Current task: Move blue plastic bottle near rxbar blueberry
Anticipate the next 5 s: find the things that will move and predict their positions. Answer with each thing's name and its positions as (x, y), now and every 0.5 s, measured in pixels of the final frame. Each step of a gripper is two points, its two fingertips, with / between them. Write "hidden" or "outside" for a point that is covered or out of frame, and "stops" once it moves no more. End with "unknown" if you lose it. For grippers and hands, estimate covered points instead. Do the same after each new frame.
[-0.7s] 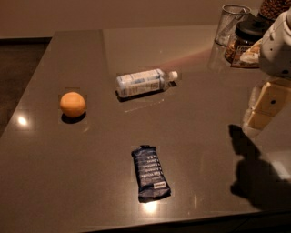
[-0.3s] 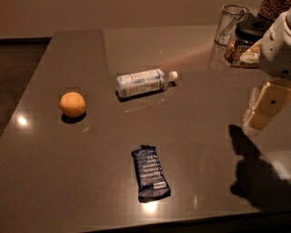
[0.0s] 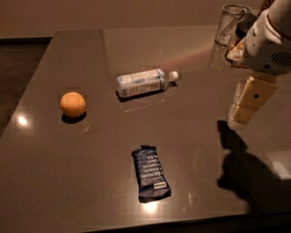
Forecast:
plastic bottle with blue and white label: (145, 83) (145, 83) (145, 83) (145, 83) (145, 83) (145, 83) (145, 83) (145, 82) (145, 86) (147, 94) (148, 107)
robot gripper: (234, 126)/(238, 97) (200, 109)/(202, 84) (173, 97)/(173, 77) (163, 95)/(164, 76) (159, 94)/(160, 74) (156, 96)/(156, 75) (154, 95)/(153, 77) (152, 92)/(152, 79) (153, 95)/(152, 82) (155, 104)/(154, 90) (157, 118)/(156, 103)

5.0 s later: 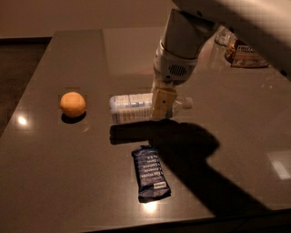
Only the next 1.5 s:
plastic bottle with blue and white label: (148, 107) (152, 119) (155, 127) (158, 128)
robot gripper: (157, 118)/(156, 103) (160, 131)/(159, 115) (162, 139)/(161, 122) (164, 145)/(163, 118)

